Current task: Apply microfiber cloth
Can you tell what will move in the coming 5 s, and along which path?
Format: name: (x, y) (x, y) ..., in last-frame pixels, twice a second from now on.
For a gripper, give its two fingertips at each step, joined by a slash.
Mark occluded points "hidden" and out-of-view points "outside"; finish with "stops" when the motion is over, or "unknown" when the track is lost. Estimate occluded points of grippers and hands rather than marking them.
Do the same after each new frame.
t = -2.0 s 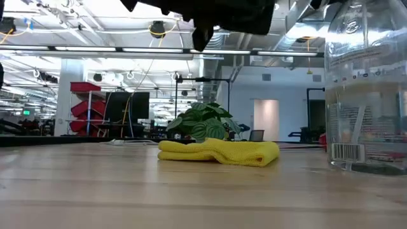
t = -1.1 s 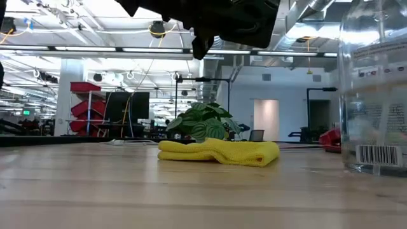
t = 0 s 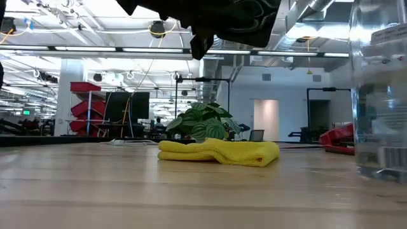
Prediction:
clear spray bottle: (398, 68) (393, 67) (390, 67) (391, 67) (390, 67) (380, 67) (377, 67) (380, 66) (380, 65) (382, 65) (387, 67)
left gripper: (238, 27)/(238, 17) (239, 27)/(239, 18) (242, 28)/(241, 19) (245, 31)/(244, 21) (247, 33)/(245, 23) (247, 33)/(245, 23) (244, 27)/(243, 18) (239, 19)/(239, 10) (239, 20)/(239, 11) (240, 25)/(240, 16) (242, 38)/(242, 28)

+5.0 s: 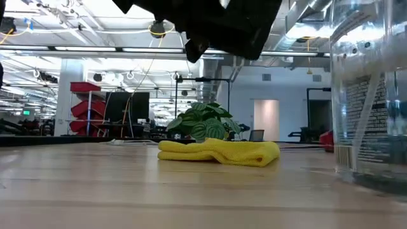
yellow microfiber cloth: (219, 152) (219, 152) (219, 152) (219, 152) (219, 152) (219, 152) (218, 153) (176, 151) (154, 150) (140, 150) (129, 150)
black smartphone: (234, 27) (218, 78) (219, 78) (219, 78) (219, 78) (219, 78) (214, 103) (187, 114) (161, 119) (136, 125) (117, 129)
clear spray bottle: (387, 67) (392, 71) (393, 73) (392, 75) (388, 77) (384, 80) stops
left gripper: (242, 38)/(242, 28) (211, 95)/(216, 87) (211, 95)/(216, 87) (212, 95)/(217, 87) (212, 95)/(217, 87) (212, 95)/(217, 87) (207, 122)/(212, 114) (168, 132)/(173, 124) (144, 134)/(148, 126) (125, 134)/(129, 128) (109, 135)/(114, 129)
right gripper: outside outside outside (348, 14)/(372, 5) outside outside outside (258, 34)/(249, 8) (240, 71)/(225, 47) (217, 116)/(195, 95) (200, 153)/(172, 134)

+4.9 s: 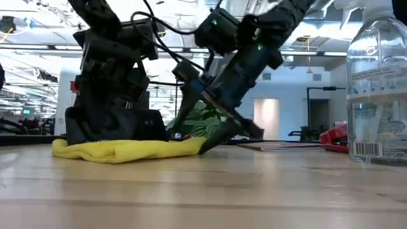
yellow microfiber cloth: (128, 149) (129, 150) (129, 150) (140, 134) (154, 113) (167, 91) (179, 62) (188, 43) (200, 36) (199, 30) (198, 25)
black smartphone: (117, 129) (116, 129) (116, 128) (120, 120) (125, 109) (132, 91) (149, 44) (158, 22) (162, 13) (161, 6) (159, 1)
left gripper: (109, 135)/(114, 129) (109, 135)/(113, 129) (108, 134)/(113, 128) (111, 124)/(116, 118) (114, 110)/(119, 104) (121, 92)/(126, 85) (145, 51)/(147, 43) (159, 32)/(159, 23) (166, 20)/(166, 12) (165, 11)/(165, 3) (161, 4)/(161, 0)
right gripper: (200, 153)/(171, 134) (201, 153)/(176, 135) (200, 154)/(179, 135) (190, 122)/(175, 106) (180, 81)/(172, 71) (171, 45)/(169, 40) (168, 25)/(166, 20) (166, 10)/(164, 5) (177, 2)/(176, 1) stops

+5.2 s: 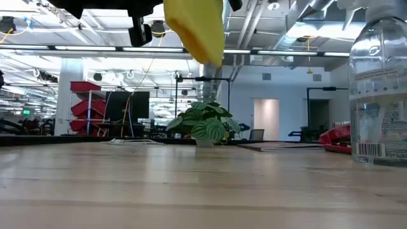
yellow microfiber cloth: (197, 22) (206, 31) (193, 6) (207, 17) (202, 24) (203, 10) (201, 12) (199, 15) (200, 16) (198, 12) (195, 10)
right gripper: (179, 0)/(178, 0) (194, 0)/(193, 0) outside outside outside outside outside outside outside outside outside

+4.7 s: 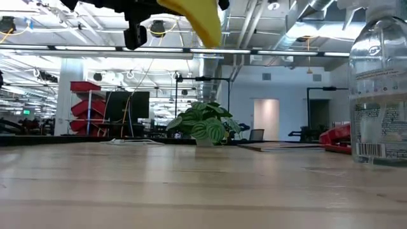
yellow microfiber cloth: (196, 8) (193, 11) (203, 8) (202, 10) (212, 6) (206, 13) (203, 16) (192, 15) (185, 19) (189, 19) (198, 14)
left gripper: (161, 10)/(161, 2) (160, 6)/(160, 0) (159, 2)/(159, 0) (160, 0)/(160, 0) outside outside outside outside outside outside outside

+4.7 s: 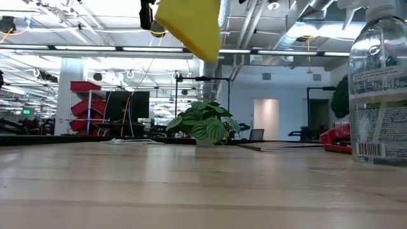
yellow microfiber cloth: (191, 18) (202, 11) (213, 5) (213, 3) (208, 5) (202, 6) (198, 7) (204, 10) (211, 16) (214, 3) (210, 4)

